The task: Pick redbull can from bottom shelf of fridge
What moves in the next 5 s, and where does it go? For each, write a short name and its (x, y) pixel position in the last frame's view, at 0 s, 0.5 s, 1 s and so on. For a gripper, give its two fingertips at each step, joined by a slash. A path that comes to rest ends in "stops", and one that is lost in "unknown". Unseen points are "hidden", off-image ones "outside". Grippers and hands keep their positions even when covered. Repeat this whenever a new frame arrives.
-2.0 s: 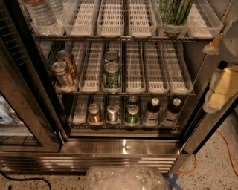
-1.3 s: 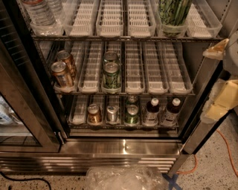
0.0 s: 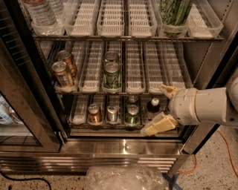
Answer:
robot gripper: (142, 134)/(160, 87) (141, 133)/(164, 94) (141, 133)/(168, 100) (139, 132)/(170, 104) (134, 130)/(167, 101) (130, 130)/(164, 101) (126, 133)/(161, 105) (116, 144)/(150, 117) (110, 154)/(141, 125) (105, 156)/(134, 125) (102, 153)/(131, 124)

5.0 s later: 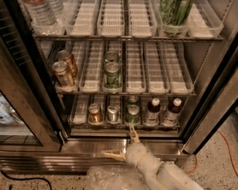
robot gripper: (102, 153)/(131, 124) (99, 150)/(129, 122) (100, 146)/(126, 122) (101, 142)/(124, 123) (102, 141)/(125, 123) (103, 139)/(125, 122) (107, 135)/(124, 121) (107, 130)/(122, 118) (105, 126)/(121, 115) (104, 122)/(120, 111) (103, 118)/(119, 108)

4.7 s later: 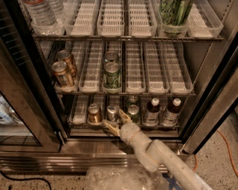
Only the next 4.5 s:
silver Red Bull can: (112, 113) (112, 113) (112, 113) (113, 113) (113, 112) (114, 110) (116, 109) (119, 109) (123, 112) (126, 113)
robot gripper: (103, 121)/(120, 110) (102, 116)/(119, 106) (103, 113)/(118, 106) (105, 112)/(119, 108) (105, 111)/(119, 107) (106, 110)/(120, 104) (107, 110)/(122, 102) (111, 113)/(125, 102) (115, 119)/(129, 104) (117, 122)/(131, 105)

